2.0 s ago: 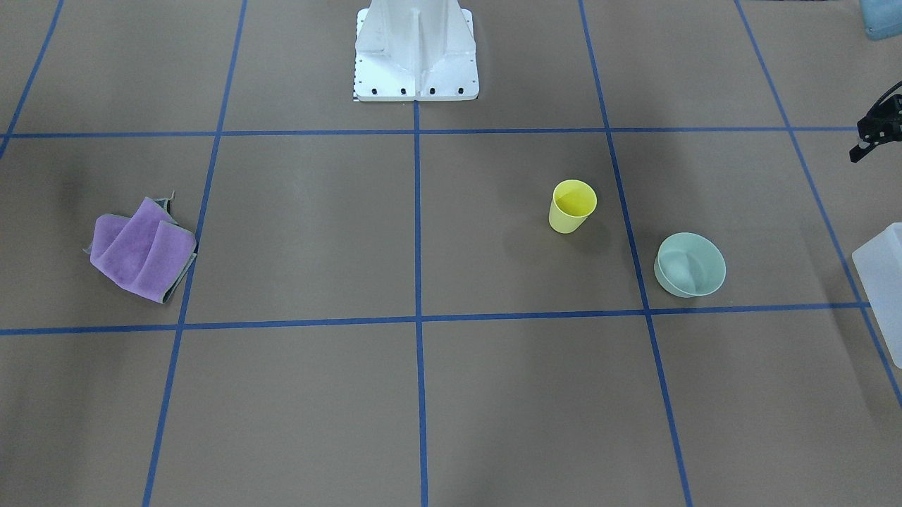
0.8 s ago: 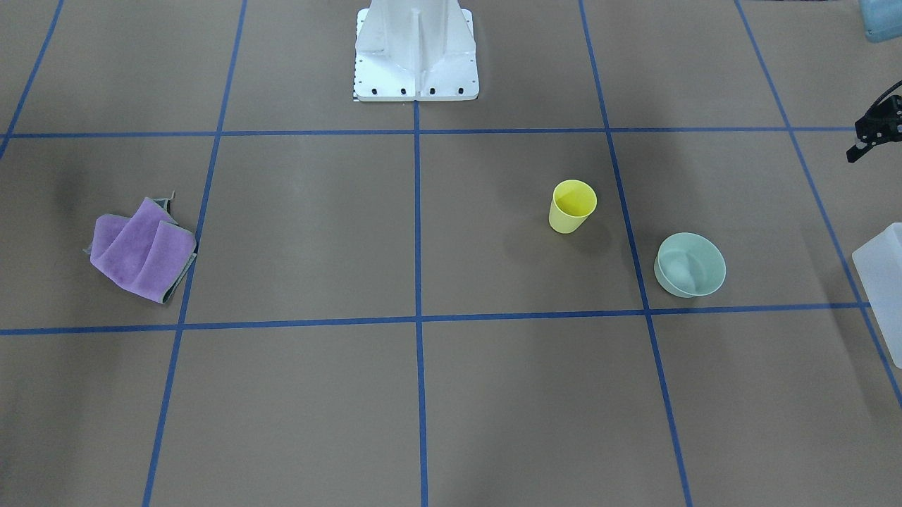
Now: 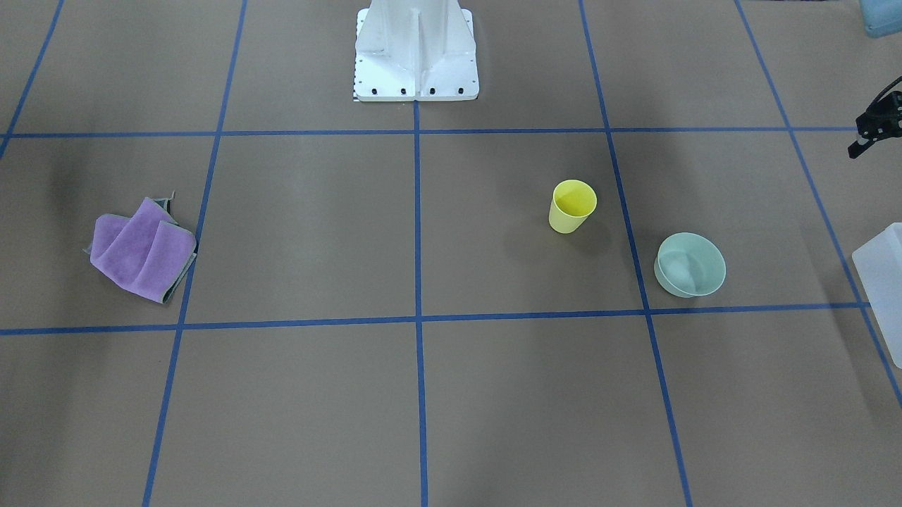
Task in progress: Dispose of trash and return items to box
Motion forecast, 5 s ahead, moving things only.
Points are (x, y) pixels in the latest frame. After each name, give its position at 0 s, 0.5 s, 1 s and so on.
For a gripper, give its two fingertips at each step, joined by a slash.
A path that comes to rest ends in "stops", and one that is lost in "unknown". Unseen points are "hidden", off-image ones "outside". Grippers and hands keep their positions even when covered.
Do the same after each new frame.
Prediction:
pale green bowl: (691, 265) (691, 265) (691, 265) (697, 262) (710, 258) (723, 253) (840, 251) hidden hidden hidden hidden
robot's left gripper: outside/(852, 155) (859, 182)/(808, 174) (783, 238)/(736, 235) (750, 254)/(708, 254) (720, 256)/(707, 256) (733, 250)/(732, 250) (900, 255)/(898, 255) outside outside outside outside
robot's right gripper: outside (1, 189)/outside (10, 191)/outside (14, 191)/outside (19, 191)/outside (22, 193)/outside (36, 199)/outside (43, 209)/outside (42, 214)/outside (43, 223)/outside (87, 248)/(30, 260)

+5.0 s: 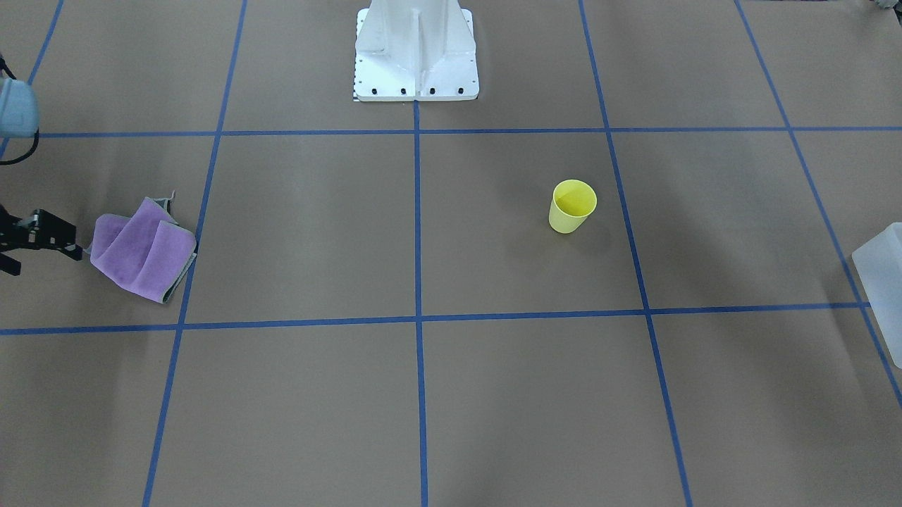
purple cloth: (142, 249) (146, 250) (149, 250) (152, 251) (97, 242) (38, 233) (4, 228) hidden hidden hidden hidden
yellow cup: (572, 206) (572, 206) (572, 206) (572, 206) (572, 206) (572, 206) (571, 205) (585, 206) (635, 217) (685, 227) hidden
robot's left gripper: outside outside (876, 269)/(848, 286) (738, 237)/(706, 254) (630, 190)/(593, 201) (609, 172)/(575, 182) (605, 177)/(575, 186) (591, 186)/(584, 188) (587, 187)/(585, 187) (679, 208)/(677, 208) outside
robot's right gripper: (90, 248)/(33, 260) (136, 248)/(83, 257) (136, 250)/(105, 255) (115, 250)/(113, 251) (43, 229)/(41, 229) outside outside outside outside outside outside

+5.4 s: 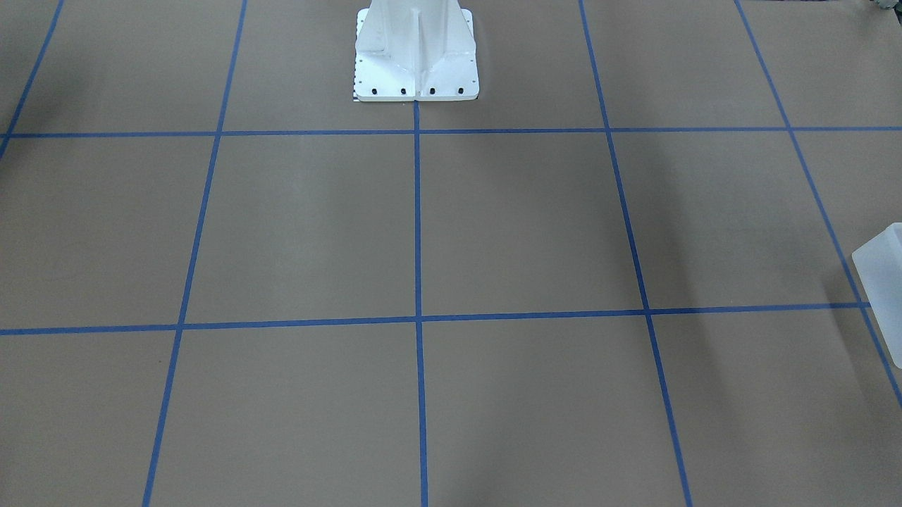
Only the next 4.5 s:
robot's left gripper: outside outside outside outside outside outside outside/(891, 207) (891, 201)/(834, 204) (874, 194)/(817, 196) (872, 190)/(816, 192)

